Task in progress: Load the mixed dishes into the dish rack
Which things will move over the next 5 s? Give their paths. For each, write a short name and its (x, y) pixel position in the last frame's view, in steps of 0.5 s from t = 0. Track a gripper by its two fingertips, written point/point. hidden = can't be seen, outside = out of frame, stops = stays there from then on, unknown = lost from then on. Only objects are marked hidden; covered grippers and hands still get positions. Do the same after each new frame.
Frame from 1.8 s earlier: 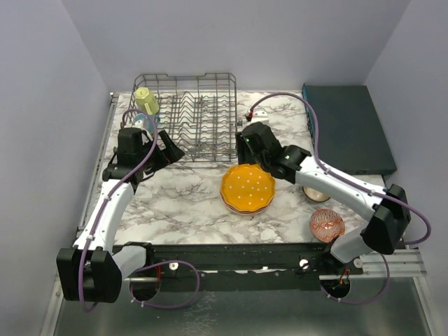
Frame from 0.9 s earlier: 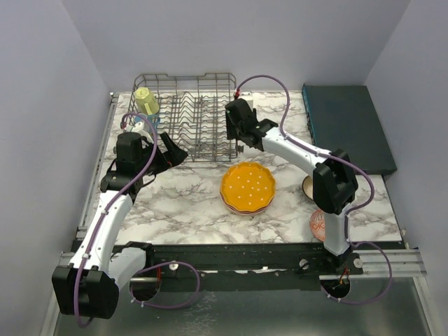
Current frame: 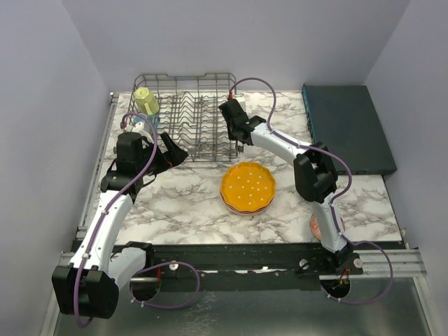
wire dish rack: (184, 119) (191, 120) (197, 122) (209, 122) (220, 122) (227, 122) stops
yellow-green mug: (146, 101) (150, 104) (154, 106) (167, 105) (179, 103) (187, 102) stops
blue mug: (145, 126) (151, 129) (157, 132) (169, 131) (181, 129) (189, 128) stops
robot's right gripper: (235, 134)/(239, 133) (239, 134)/(240, 133) (250, 133)/(251, 133) (264, 135)/(265, 135) (280, 136)/(281, 137) (282, 137)/(284, 137) (284, 135)/(286, 135) (284, 134)/(291, 136) (288, 131)/(300, 134) (295, 137)/(311, 142) (301, 158)/(318, 163)

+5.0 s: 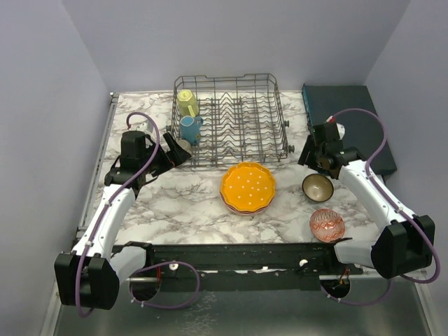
dark bowl with beige interior: (318, 188) (318, 188) (318, 188) (318, 188) (318, 188) (313, 185) (304, 180) (305, 179) (306, 172) (297, 163) (263, 168)
robot's left gripper: (172, 163)/(190, 154) (173, 164)/(192, 155) (174, 164)/(193, 156) (175, 166)/(193, 158) (174, 166)/(193, 158) (174, 166)/(193, 158) (174, 166)/(193, 158) (175, 166)/(193, 158) (177, 164)/(194, 155) (180, 163)/(198, 157) (191, 169)/(209, 165)
robot's right gripper: (303, 161)/(319, 167) (314, 178)/(331, 188) (319, 184)/(335, 197) (321, 189)/(334, 200) (321, 196)/(331, 204) (317, 198)/(324, 204) (314, 193)/(314, 193) (317, 192)/(317, 192) (321, 184)/(322, 185) (310, 171)/(310, 171) (277, 170)/(277, 170)

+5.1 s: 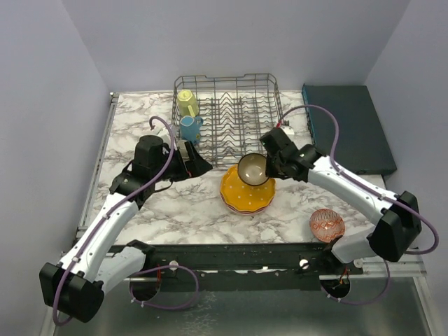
dark bowl with beige interior: (253, 169) (237, 174) (230, 180) (228, 182) (228, 182) (226, 182) (224, 182) (218, 176) (218, 178) (218, 172) (217, 170)
robot's left gripper: (193, 170)/(211, 166) (201, 180)/(219, 178) (204, 179)/(219, 178) (209, 180)/(215, 180) (213, 181)/(215, 181) (213, 182)/(215, 182) (211, 182)/(212, 182) (204, 178)/(206, 177) (207, 180)/(208, 179) (207, 175)/(208, 174) (207, 173)/(208, 173)
robot's right gripper: (269, 172)/(269, 172) (249, 174)/(250, 173) (246, 179)/(246, 179) (244, 180)/(244, 180) (243, 180)/(244, 180) (240, 179)/(245, 178) (239, 176)/(258, 173) (244, 172)/(265, 169) (235, 174)/(254, 171) (231, 172)/(247, 174) (227, 171)/(240, 176)

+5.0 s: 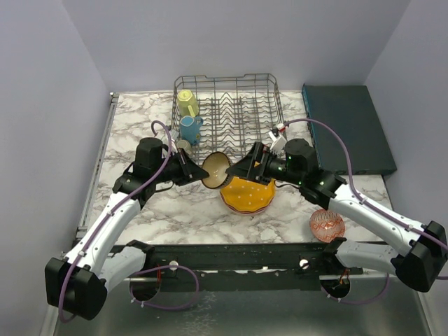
dark bowl with beige interior: (217, 170) (218, 170) (218, 169) (218, 170) (218, 172) (217, 172) (217, 173) (216, 173) (216, 174) (223, 174) (233, 158)
robot's left gripper: (207, 173)/(208, 173) (209, 174)/(209, 173) (209, 173)/(209, 172) (208, 173)/(209, 172) (208, 175)/(209, 174) (208, 176)/(209, 175) (207, 176)/(208, 175) (207, 176)/(208, 176) (206, 176)/(208, 176) (203, 174)/(210, 170) (195, 170)/(204, 167)
robot's right gripper: (227, 171)/(240, 176) (224, 167)/(235, 173) (222, 166)/(233, 173) (222, 168)/(231, 175) (223, 169)/(231, 177) (223, 168)/(230, 176) (223, 168)/(230, 176) (223, 169)/(229, 176) (223, 168)/(230, 175) (227, 170)/(236, 176) (234, 155)/(246, 161)

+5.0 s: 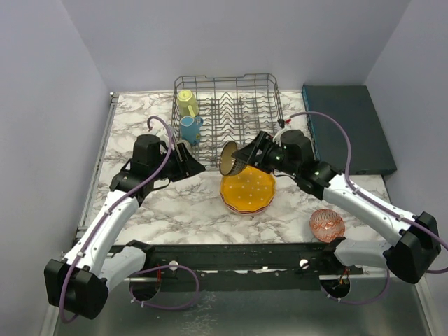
dark bowl with beige interior: (233, 158) (246, 134) (251, 122) (255, 116) hidden hidden hidden (259, 108) stops
robot's left gripper: (194, 170)/(204, 167) (187, 172)/(198, 170) stops
robot's right gripper: (235, 154)/(246, 160) (242, 131)/(256, 135) (245, 117)/(261, 119) (246, 111)/(263, 110) (249, 109)/(265, 105) (251, 110)/(266, 104) (253, 108)/(266, 101) (253, 111)/(265, 103) (252, 111)/(266, 103) (251, 112)/(267, 102) (249, 114)/(266, 106)

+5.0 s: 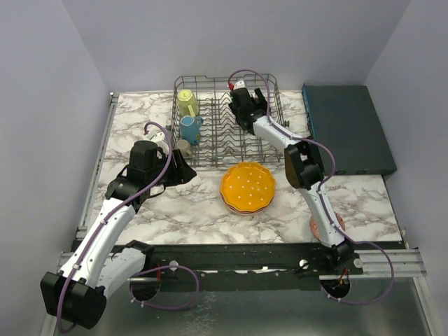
robot's right gripper: (249, 115)/(266, 106) (249, 120)/(267, 112) (246, 111)/(266, 103) (253, 122)/(276, 118) (265, 148)/(290, 147) (277, 171)/(301, 174) (290, 197)/(313, 203) (296, 211)/(317, 218) (299, 219)/(317, 226) (299, 224)/(315, 229) (303, 225)/(310, 228)

